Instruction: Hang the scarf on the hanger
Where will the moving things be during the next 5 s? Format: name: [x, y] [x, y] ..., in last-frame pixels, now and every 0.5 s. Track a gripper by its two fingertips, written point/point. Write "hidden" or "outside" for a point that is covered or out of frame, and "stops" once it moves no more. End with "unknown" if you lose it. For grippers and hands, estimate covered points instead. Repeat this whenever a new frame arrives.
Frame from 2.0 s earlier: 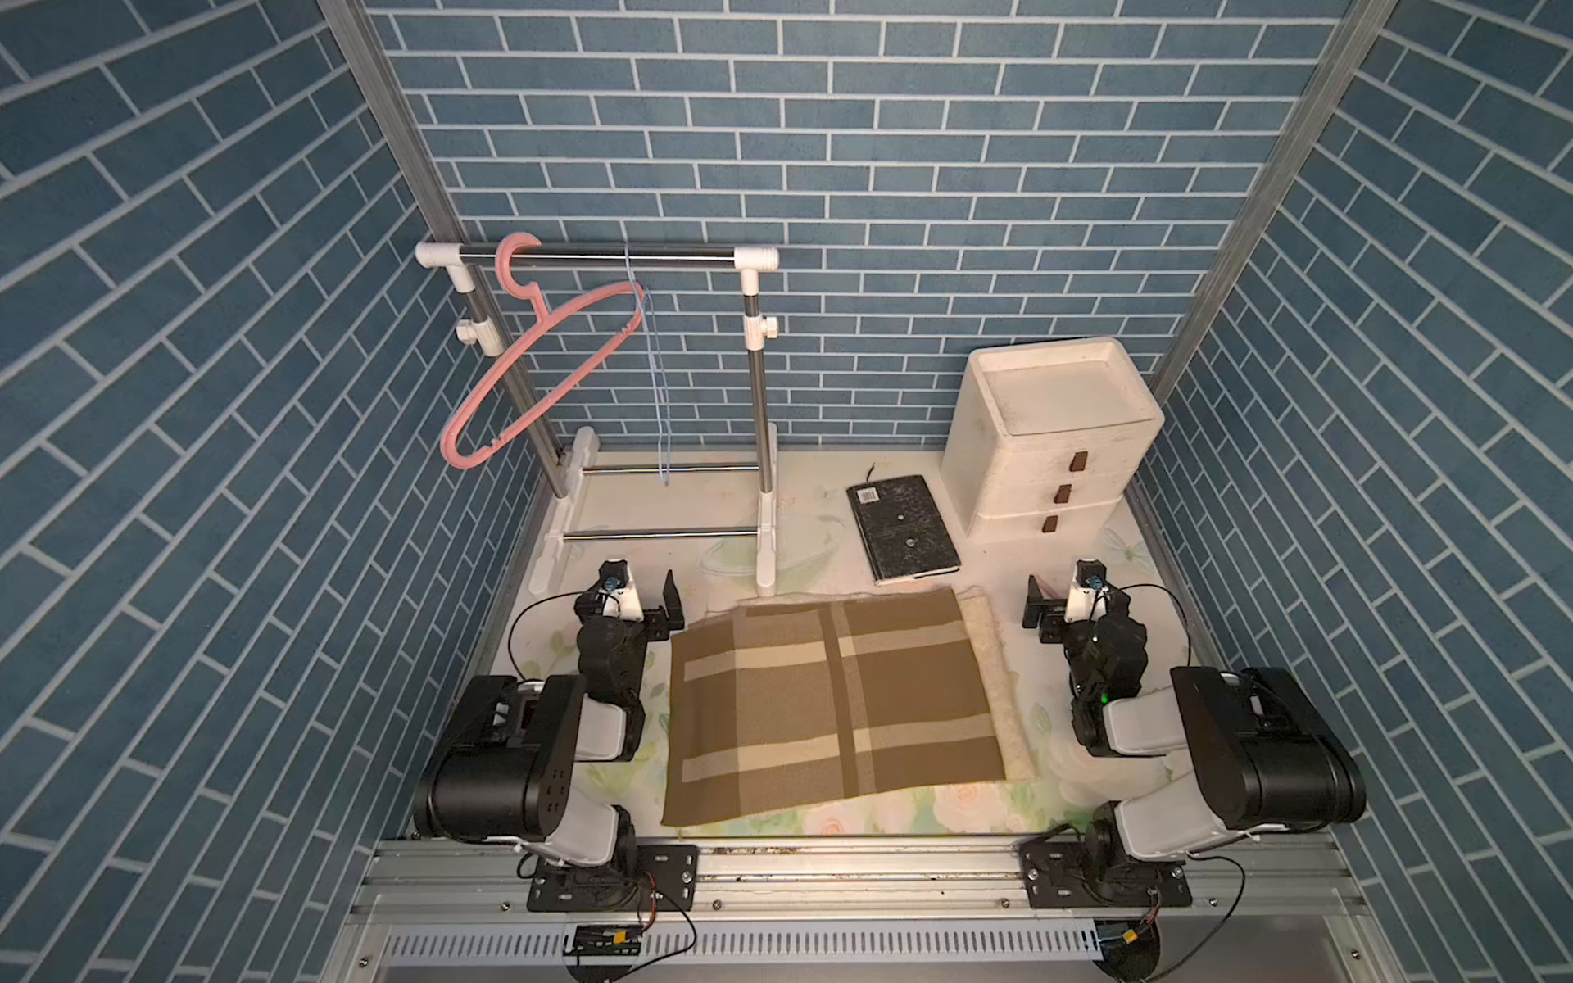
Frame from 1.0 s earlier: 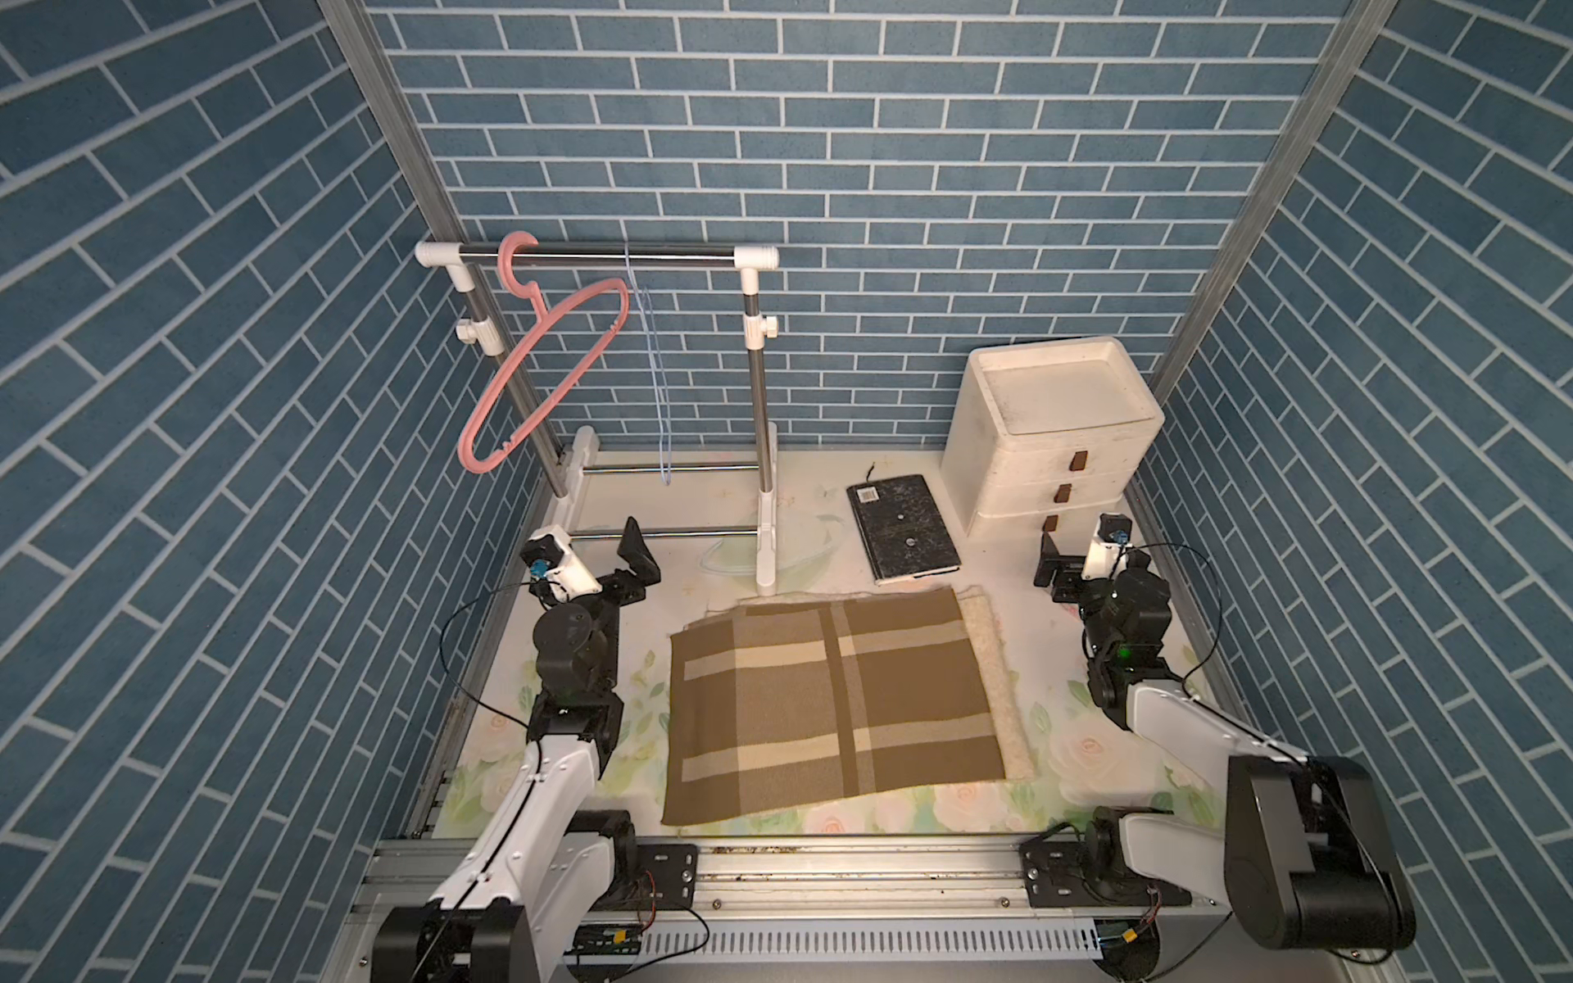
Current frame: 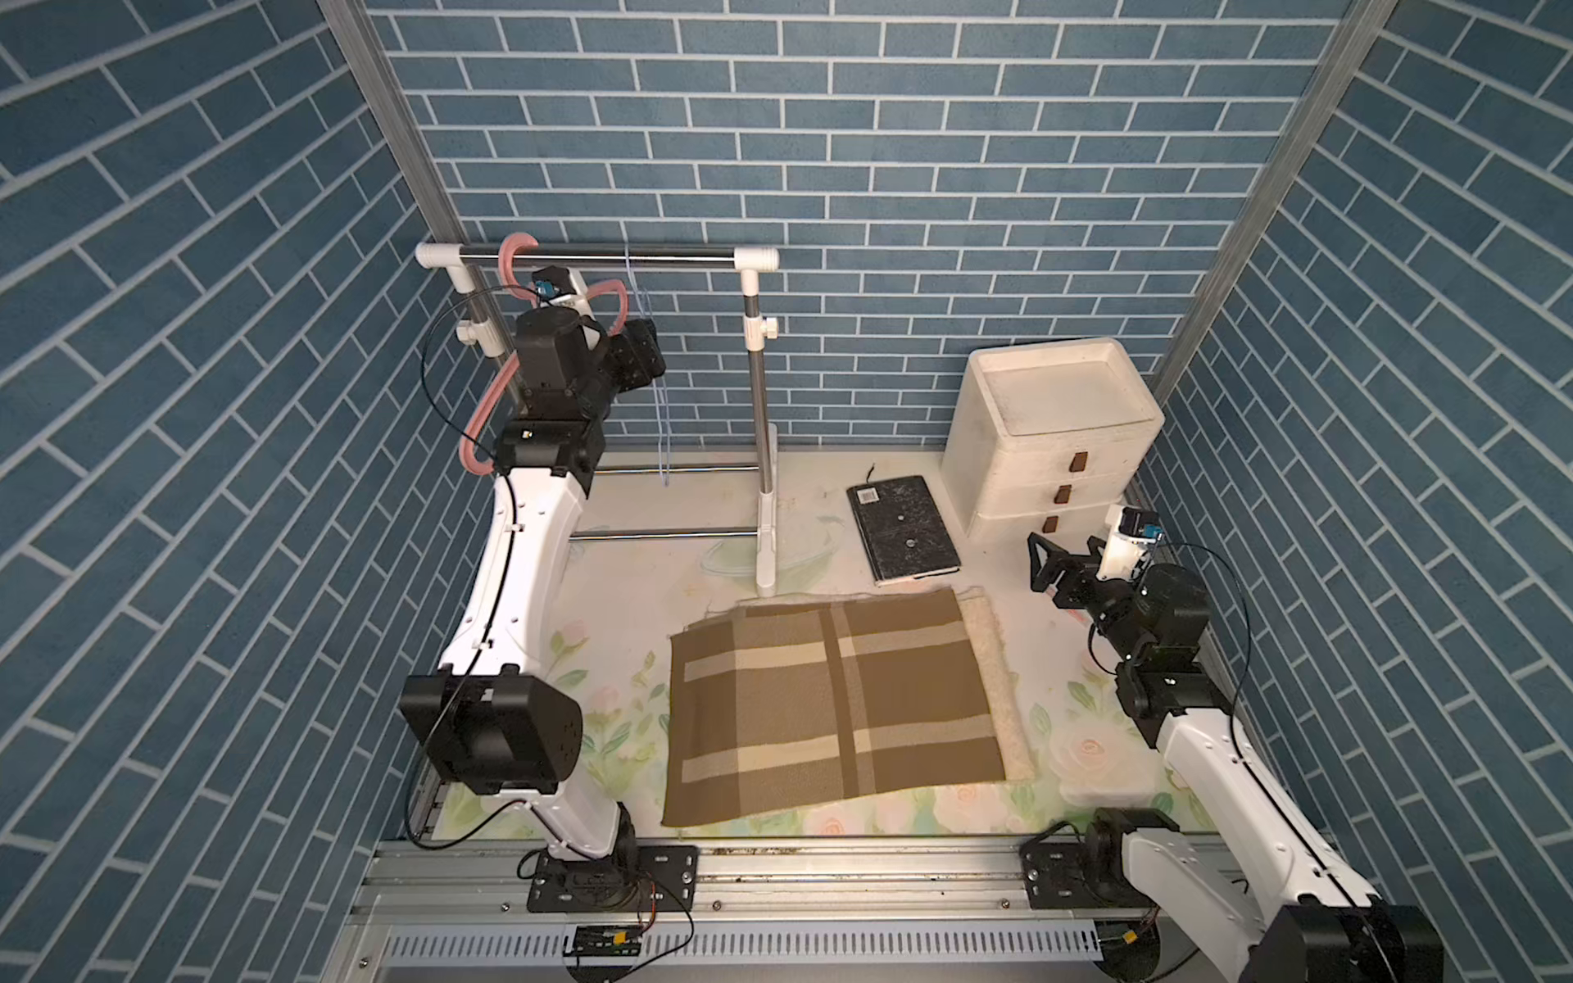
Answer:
light blue wire hanger: [651, 369] [645, 371] [639, 374] [640, 392] [667, 473] [695, 554] [748, 609] [799, 637] [822, 651] [832, 669] [831, 678]
robot's left gripper: [598, 340]/[650, 324] [639, 339]/[655, 335] [643, 327]/[646, 327] [629, 356]/[632, 355] [624, 443]/[627, 443] [671, 542]/[674, 542] [731, 590]/[733, 590] [786, 611]/[788, 611] [811, 628]/[813, 628] [820, 644]/[822, 643] [817, 650]/[819, 649]
robot's right gripper: [1033, 535]/[1089, 540] [1032, 538]/[1088, 544] [1030, 540]/[1084, 548] [1027, 545]/[1080, 553] [1010, 568]/[1056, 575] [971, 616]/[1004, 623] [923, 622]/[954, 625] [935, 624]/[968, 634] [958, 622]/[990, 637] [974, 619]/[1006, 636] [978, 648]/[1005, 660]

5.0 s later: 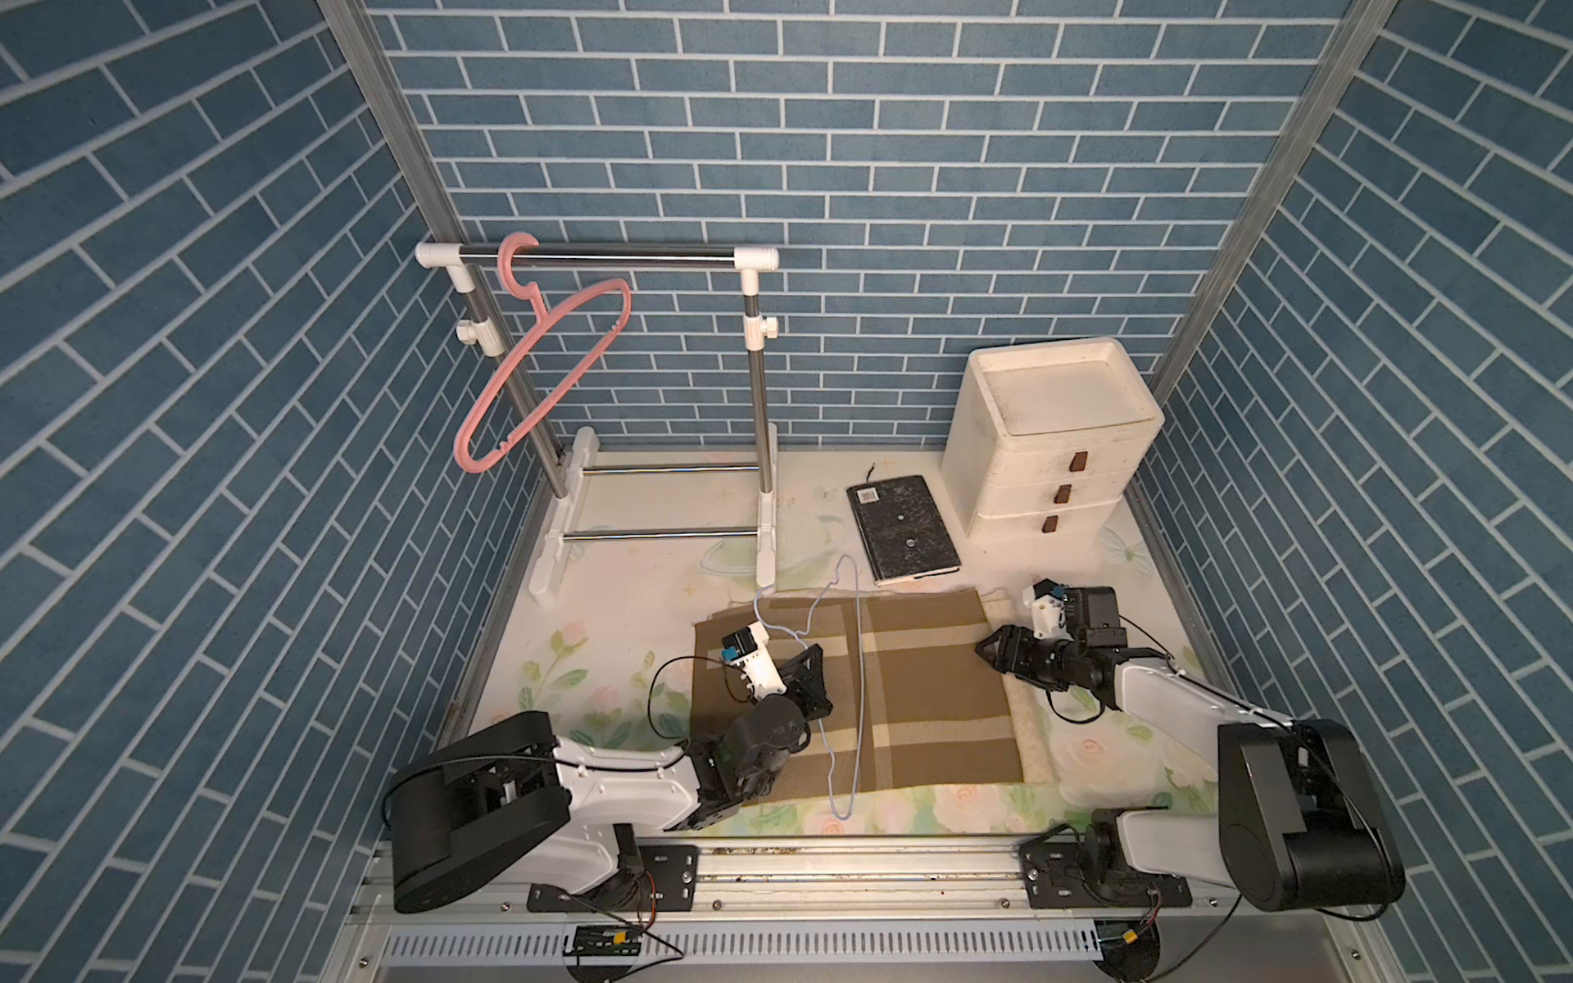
brown plaid scarf: [850, 695] [850, 695] [850, 695] [850, 695] [843, 695] [818, 694] [798, 693] stops
robot's right gripper: [978, 648]/[1005, 660] [969, 662]/[987, 671] [972, 653]/[992, 662] [958, 669]/[972, 675] [954, 676]/[968, 681] [907, 663]/[908, 664] [843, 652]/[844, 653] [811, 660]/[813, 661] [825, 638]/[835, 645] [846, 625]/[856, 633] [836, 602]/[849, 615]

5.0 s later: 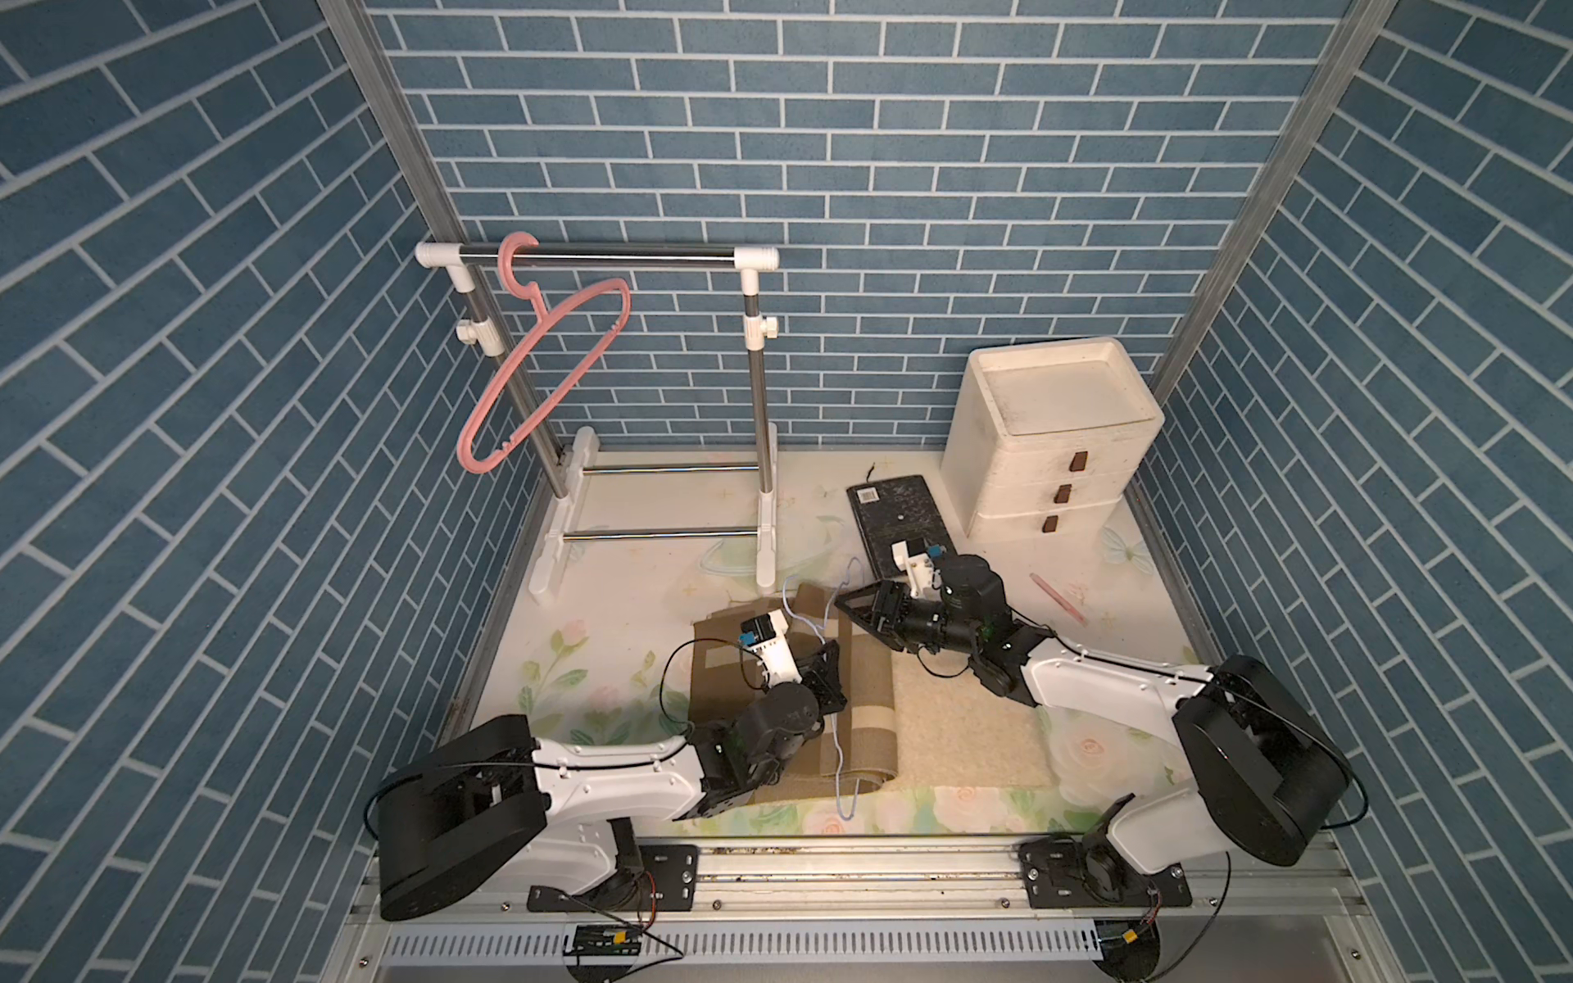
brown plaid scarf: [791, 695] [791, 695] [791, 695] [791, 695] [791, 695] [791, 695] [791, 695] [788, 696] [769, 697] [754, 698] [751, 696]
robot's left gripper: [834, 646]/[836, 645] [834, 646]/[836, 646] [813, 647]/[831, 643] [748, 655]/[781, 642] [791, 654]/[816, 647] [789, 660]/[816, 653] [799, 665]/[818, 660] [796, 654]/[799, 653] [719, 632]/[722, 631] [689, 641]/[693, 640] [687, 666]/[690, 664]
robot's right gripper: [836, 602]/[849, 615] [810, 612]/[818, 619] [820, 616]/[822, 618] [836, 611]/[838, 612] [836, 612]/[838, 614] [837, 613]/[838, 615] [837, 613]/[838, 615] [830, 615]/[831, 616] [816, 611]/[817, 613] [816, 619]/[817, 621] [834, 620]/[836, 622]

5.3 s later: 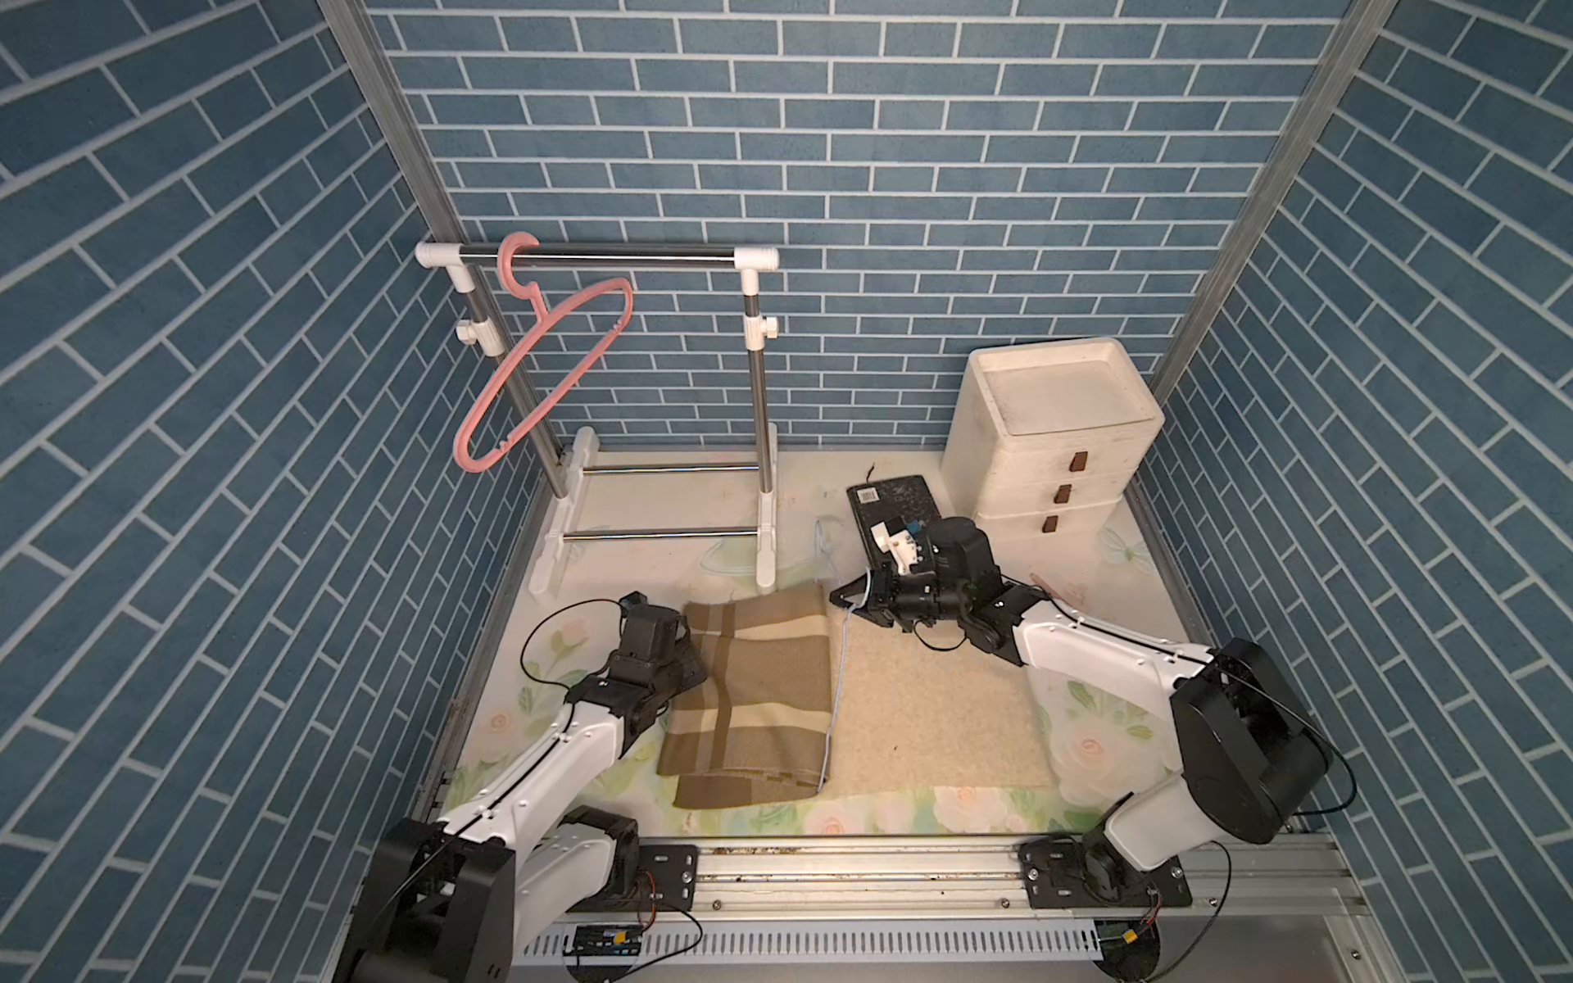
light blue wire hanger: [838, 649] [859, 610] [890, 575] [904, 528] [904, 551] [904, 574] [904, 588] [903, 591] [903, 593] [905, 592] [906, 574]
brown plaid scarf: [750, 695] [773, 678] [816, 659] [845, 617] [864, 625] [883, 634] stops
robot's left gripper: [677, 663]/[692, 656] [669, 578]/[699, 569] [717, 465]/[739, 470] [741, 426]/[758, 435] [768, 428]/[783, 439] [862, 475]/[875, 500] [867, 484]/[877, 517] [867, 498]/[876, 529] [873, 507]/[875, 517] [858, 506]/[861, 513] [831, 509]/[832, 513]
robot's right gripper: [832, 597]/[833, 598] [840, 560]/[842, 561] [881, 524]/[883, 525] [896, 480]/[898, 482] [911, 482]/[912, 484] [894, 537]/[896, 538] [876, 546]/[878, 547] [868, 551]/[870, 551] [868, 548]/[869, 548] [872, 518]/[877, 521] [925, 455]/[954, 442]

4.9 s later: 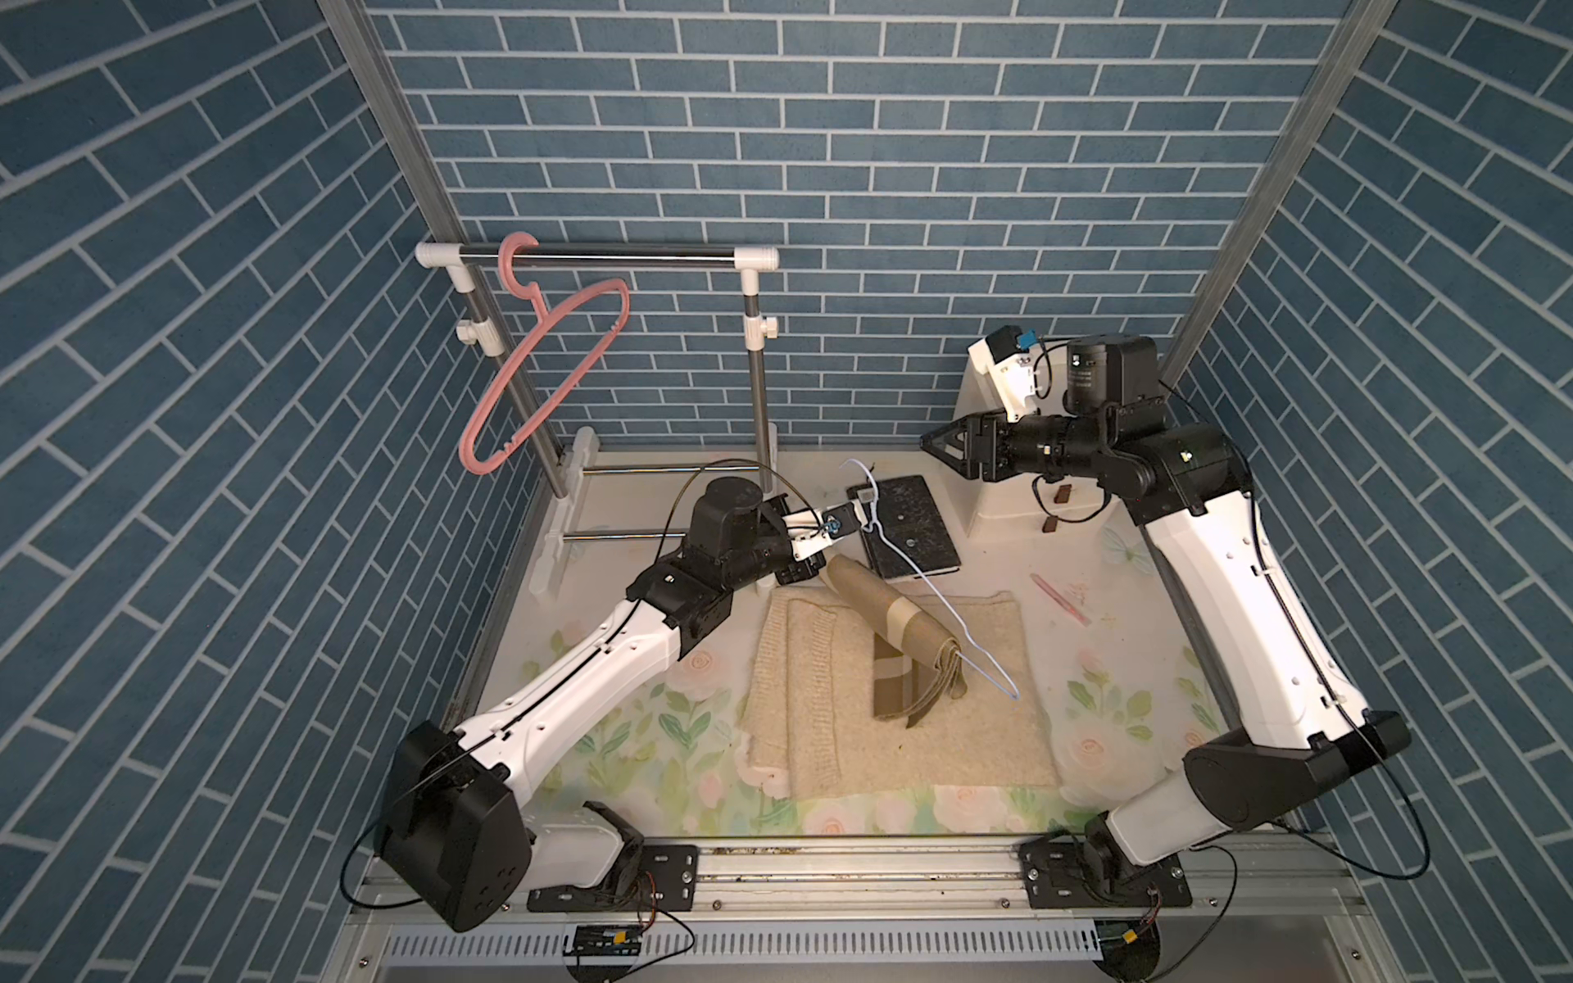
light blue wire hanger: [909, 582] [892, 541] [887, 523] [880, 489] [846, 463] [789, 436] [769, 383] [759, 376] [759, 388] stops
brown plaid scarf: [897, 634] [882, 619] [865, 602] [864, 578] [836, 554] [784, 513] [767, 425] [740, 420] [740, 425] [742, 435] [749, 444]
robot's left gripper: [837, 515]/[839, 518] [808, 492]/[810, 495] [797, 476]/[800, 479] [776, 441]/[797, 467] [688, 445]/[759, 487] [620, 538]/[698, 532] [602, 575]/[678, 560] [601, 577]/[678, 563] [611, 577]/[687, 566] [613, 558]/[690, 550] [583, 412]/[674, 411]
robot's right gripper: [920, 443]/[942, 438] [897, 553]/[924, 517] [915, 546]/[916, 544] [920, 492]/[922, 490] [904, 476]/[906, 474] [827, 445]/[830, 443] [779, 381]/[782, 380] [774, 374]/[777, 374] [760, 384]/[763, 384] [745, 385]/[765, 379] [810, 370]/[862, 352]

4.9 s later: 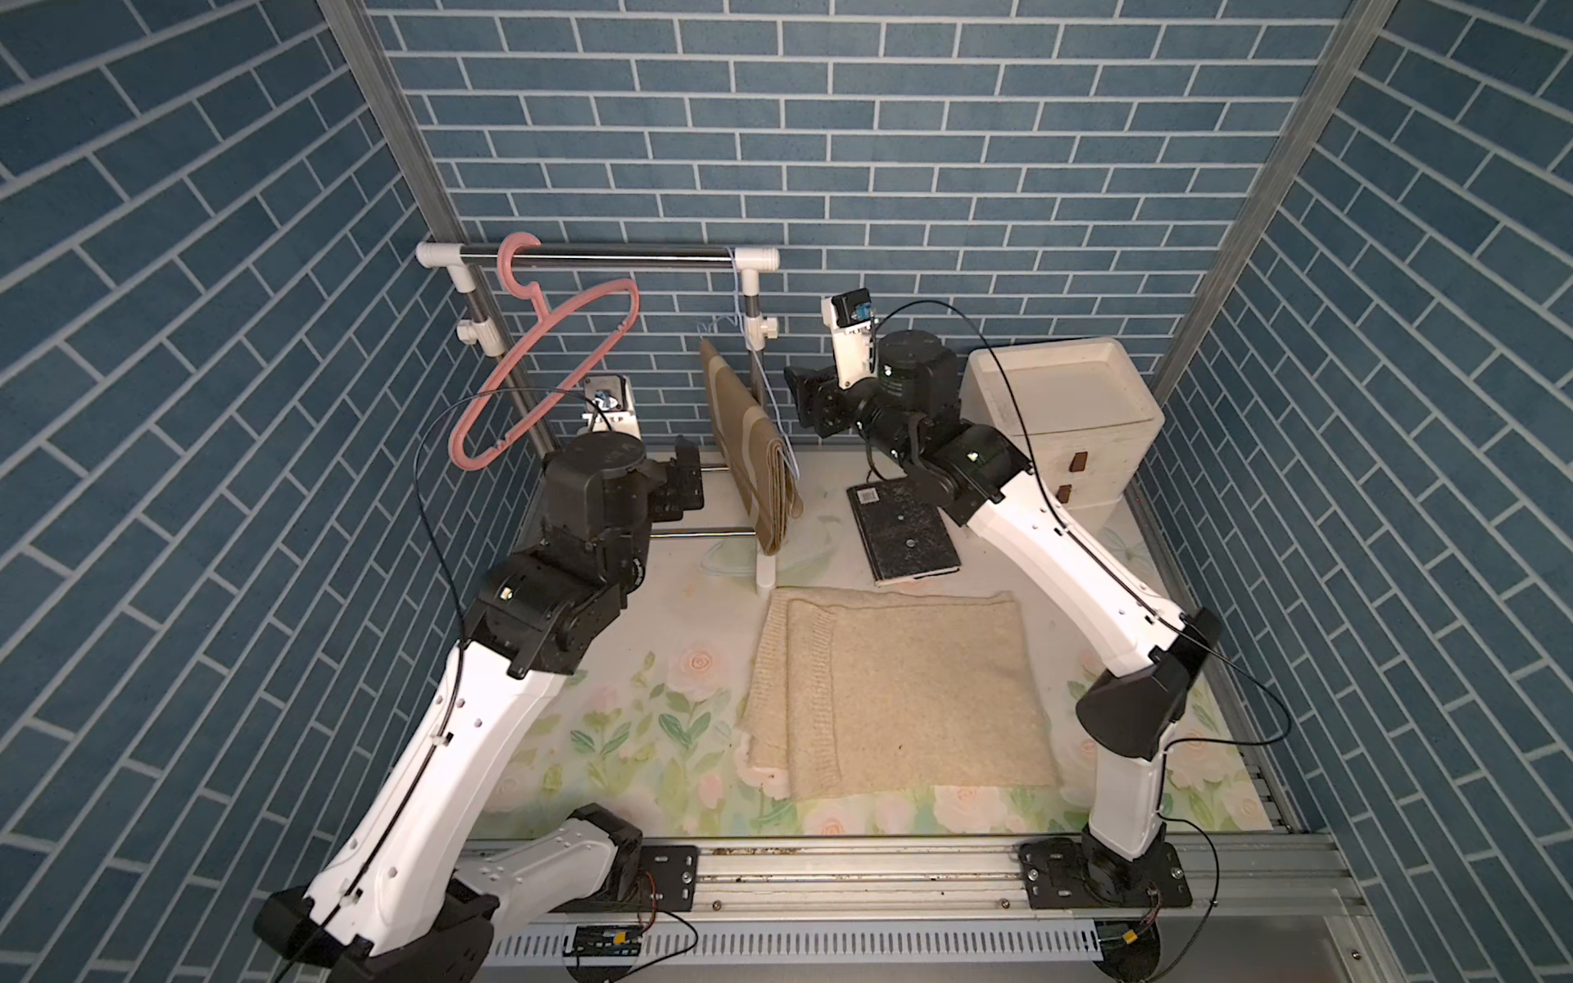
pink plastic hanger: [543, 359] [543, 359] [543, 359] [543, 359] [561, 331] [547, 337] [517, 372] [508, 417] [555, 388] [659, 379] [755, 383]
robot's left gripper: [592, 446]/[680, 442] [509, 351]/[602, 355] [395, 365]/[488, 358] [460, 395]/[522, 390] [507, 404]/[544, 400] [492, 414]/[531, 409] [461, 449]/[504, 442] [436, 504]/[484, 492] [501, 494]/[545, 485] [581, 472]/[616, 469] [709, 463]/[742, 466]
robot's right gripper: [784, 371]/[831, 354] [900, 463]/[959, 442] [916, 487]/[975, 468] [910, 489]/[969, 471] [901, 495]/[958, 476] [900, 493]/[957, 474] [899, 493]/[956, 475] [896, 495]/[953, 477] [893, 466]/[939, 453] [852, 446]/[875, 430] [846, 431]/[864, 408]

